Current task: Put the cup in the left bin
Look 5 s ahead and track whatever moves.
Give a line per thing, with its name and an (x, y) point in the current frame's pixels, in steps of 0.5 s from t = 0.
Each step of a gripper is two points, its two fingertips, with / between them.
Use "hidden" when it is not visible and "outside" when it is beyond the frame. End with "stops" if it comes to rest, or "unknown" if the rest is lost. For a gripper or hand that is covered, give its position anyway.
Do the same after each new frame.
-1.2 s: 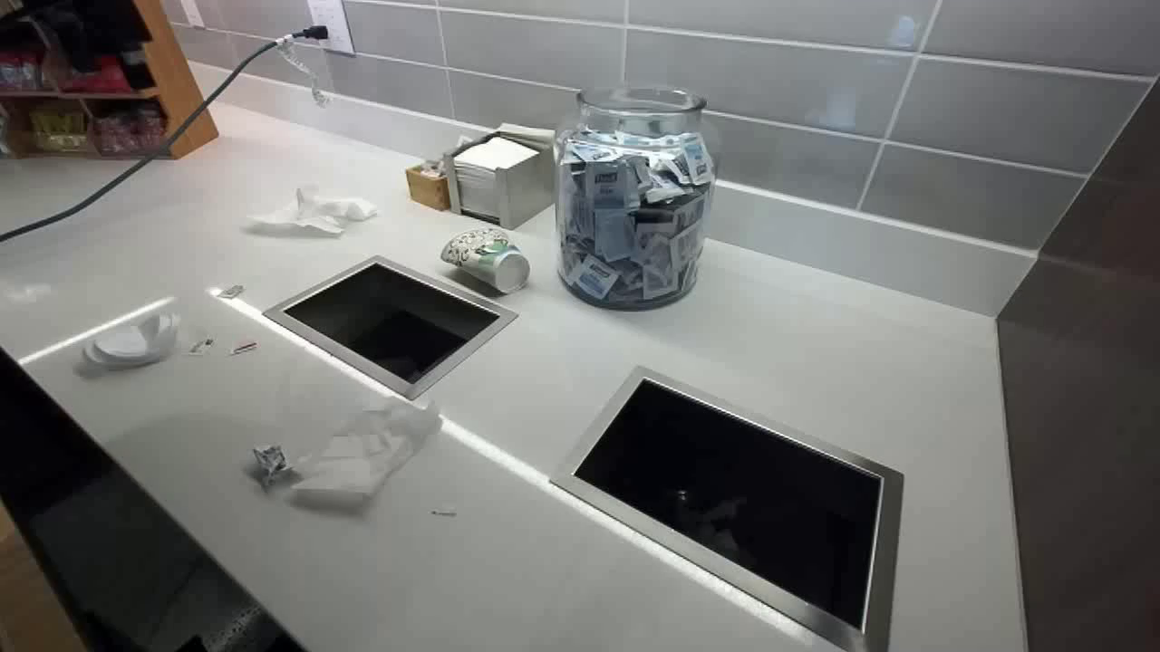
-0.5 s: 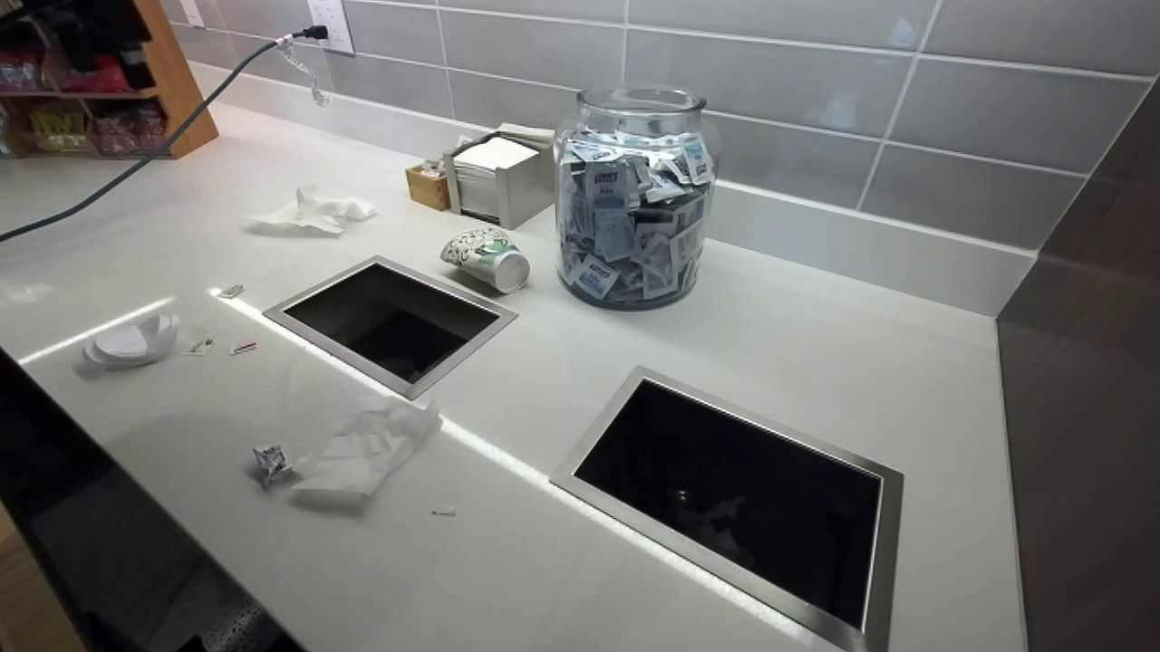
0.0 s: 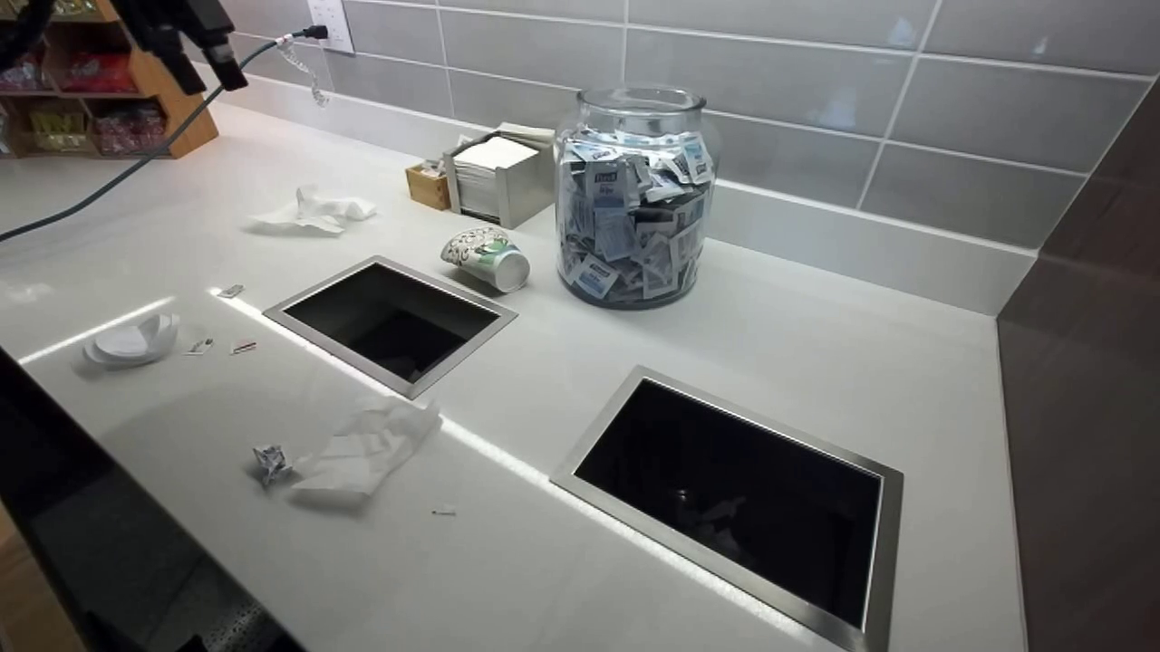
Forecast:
patterned paper cup: (486, 259) (486, 259) (486, 259) (486, 259) (486, 259) (486, 259) (486, 259) (487, 258) (488, 257) (489, 256) (467, 239)
gripper: (239, 89)/(200, 94) (361, 145)/(326, 165) (402, 186)/(370, 205) (409, 180)/(378, 202) (436, 188)/(407, 209) (464, 204)/(434, 224) (478, 215)/(448, 238) (485, 222)/(464, 240) (483, 230)/(479, 233) (484, 225)/(483, 226) (476, 214)/(475, 215)

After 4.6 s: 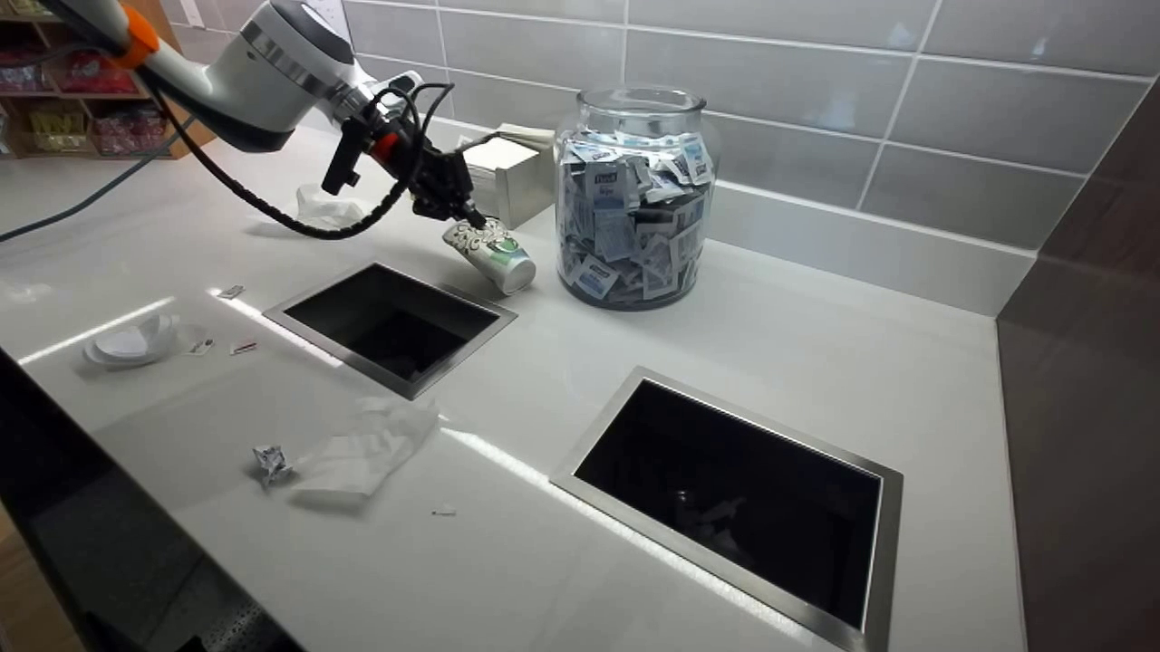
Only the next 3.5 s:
patterned paper cup: (489, 255) (461, 235) (433, 215) (419, 288) (406, 375) hidden hidden hidden
gripper: (484, 225)/(482, 226) (472, 207)/(471, 209) (435, 180)/(435, 182) (399, 194)/(398, 196) (388, 196)/(384, 213) (388, 175)/(374, 216) (382, 164)/(363, 187) (348, 157)/(332, 154)

